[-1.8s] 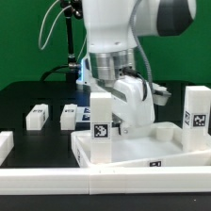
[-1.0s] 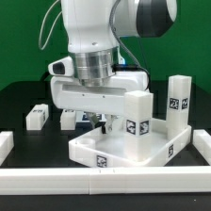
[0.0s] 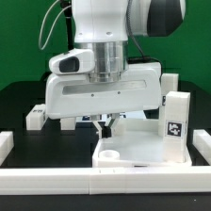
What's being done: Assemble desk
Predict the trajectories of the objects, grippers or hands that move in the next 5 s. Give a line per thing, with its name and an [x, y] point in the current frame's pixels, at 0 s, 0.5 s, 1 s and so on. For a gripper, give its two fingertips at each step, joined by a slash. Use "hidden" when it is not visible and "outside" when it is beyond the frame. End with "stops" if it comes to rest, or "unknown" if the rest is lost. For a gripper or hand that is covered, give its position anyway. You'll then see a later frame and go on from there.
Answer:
gripper: [105, 136]/[105, 136] [102, 137]/[102, 137] [101, 137]/[101, 137] [102, 137]/[102, 137] [102, 137]/[102, 137] [109, 124]/[109, 124] [109, 124]/[109, 124] [108, 124]/[110, 124] [93, 116]/[120, 116] [85, 127]/[119, 129] [93, 132]/[112, 134]

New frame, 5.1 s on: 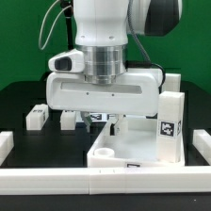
white desk top with two attached legs: [141, 139] [141, 139] [137, 138] [134, 139] [129, 140] [134, 143] [137, 145] [139, 146] [144, 147] [148, 147] [148, 147]
gripper: [93, 132]/[112, 134] [101, 133]/[104, 133] [94, 139]/[96, 139] [92, 140]/[95, 140] [106, 150]/[108, 149] [118, 152]/[119, 151] [134, 162]/[134, 161] [144, 159]/[144, 158] [151, 165]/[151, 164] [151, 168]/[150, 162] [150, 174]/[148, 158]

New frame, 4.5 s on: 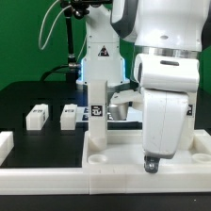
gripper: [151, 168]/[150, 162] [150, 174]/[148, 158] [149, 174]/[148, 158] [108, 136]/[116, 123] [101, 135]/[122, 126] [45, 82]/[82, 77] [9, 68]/[53, 65] [11, 85]/[48, 83] [23, 99]/[54, 101] [27, 105]/[54, 104] [37, 100]/[63, 99]

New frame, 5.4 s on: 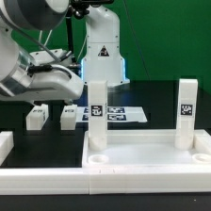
white desk leg: [69, 116] [69, 116] [69, 116] [69, 116] [69, 116] [72, 116] [73, 108] [74, 93] [86, 74] [123, 69] [132, 70]
gripper: [41, 104]/[66, 103] [44, 109]/[69, 109] [53, 113]/[78, 113] [55, 117]/[80, 117] [56, 117]/[80, 117] [62, 117]/[73, 117] [62, 117]/[73, 117] [61, 84]/[72, 83] [64, 73]/[76, 72] [120, 54]/[135, 54] [120, 52]/[136, 50]

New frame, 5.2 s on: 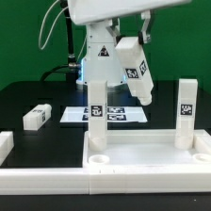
white desk leg: [135, 70] [156, 73] [185, 87] [204, 92] [209, 99] [209, 106] [207, 113] [208, 119] [208, 124] [208, 125] [208, 125]
gripper: [125, 45]/[142, 42] [147, 45]/[166, 42] [178, 55]/[199, 54] [187, 58]/[208, 56] [209, 71]/outside [205, 70]/outside [198, 79]/outside [203, 84]/outside [201, 93]/outside [201, 93]/outside [190, 93]/outside

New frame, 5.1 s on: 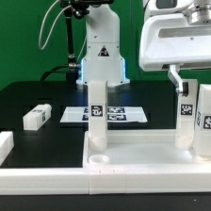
white desk leg: [208, 125] [208, 125] [206, 125] [205, 125] [208, 125] [209, 125] [205, 125] [203, 126] [202, 126] [204, 126] [206, 126]
gripper: [189, 93]/outside [188, 92]/outside [175, 89]/outside [187, 86]/outside [198, 101]/outside [203, 102]/outside [199, 103]/outside [199, 103]/[209, 105] [189, 102]/outside [183, 104]/outside [190, 108]/outside

